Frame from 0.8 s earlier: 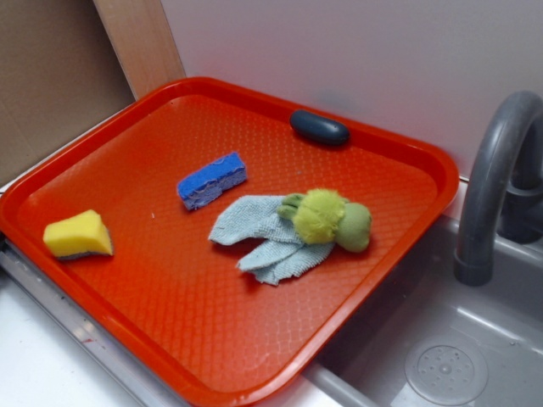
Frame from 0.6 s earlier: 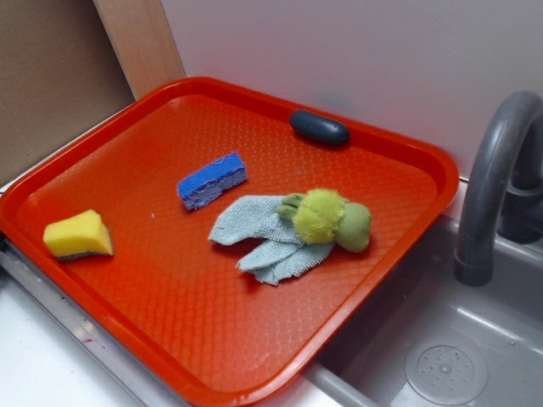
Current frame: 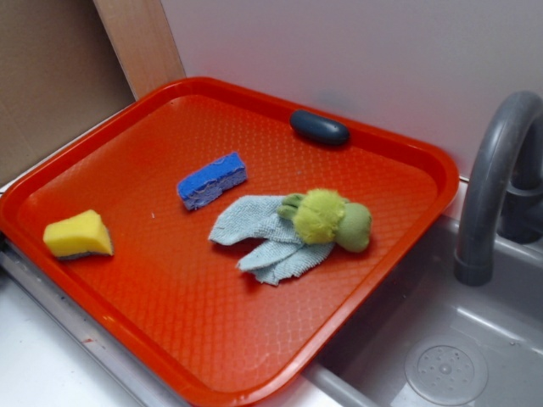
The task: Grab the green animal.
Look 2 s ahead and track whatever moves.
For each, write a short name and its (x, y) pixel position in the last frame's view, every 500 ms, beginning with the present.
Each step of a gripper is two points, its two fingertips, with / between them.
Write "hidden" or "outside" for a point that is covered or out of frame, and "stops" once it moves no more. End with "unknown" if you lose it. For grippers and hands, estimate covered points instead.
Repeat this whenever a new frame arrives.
robot's right gripper: outside (71, 37)/(68, 78) (204, 91)/(201, 141) (317, 168)/(319, 224) (349, 210)/(346, 259)

